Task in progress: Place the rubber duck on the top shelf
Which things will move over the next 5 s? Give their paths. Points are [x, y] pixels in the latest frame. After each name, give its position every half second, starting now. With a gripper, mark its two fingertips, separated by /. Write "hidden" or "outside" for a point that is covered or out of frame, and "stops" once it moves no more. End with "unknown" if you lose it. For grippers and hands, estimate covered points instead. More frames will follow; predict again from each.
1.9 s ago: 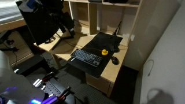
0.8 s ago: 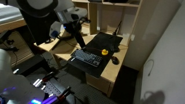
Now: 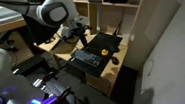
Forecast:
yellow rubber duck: [105, 52] [105, 52] [105, 52] [105, 52] [105, 52] [105, 52] [105, 52] [105, 52] [105, 52] [104, 49] [99, 42]
gripper: [89, 49]/[86, 43] [90, 48]/[88, 43] [96, 52]/[94, 47] [98, 52]/[96, 48] [101, 51]/[99, 46] [102, 51]/[101, 47] [103, 52]/[102, 48] [105, 53]/[104, 49] [106, 53]/[106, 51] [106, 50]/[106, 48] [101, 41]/[101, 40]

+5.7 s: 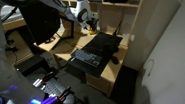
yellow rubber duck: [92, 31] [88, 19] [86, 5] hidden hidden hidden hidden hidden hidden hidden hidden
gripper: [94, 31]/[93, 30] [89, 16]/[88, 15] [88, 5]/[87, 4] outside outside outside outside outside outside outside outside

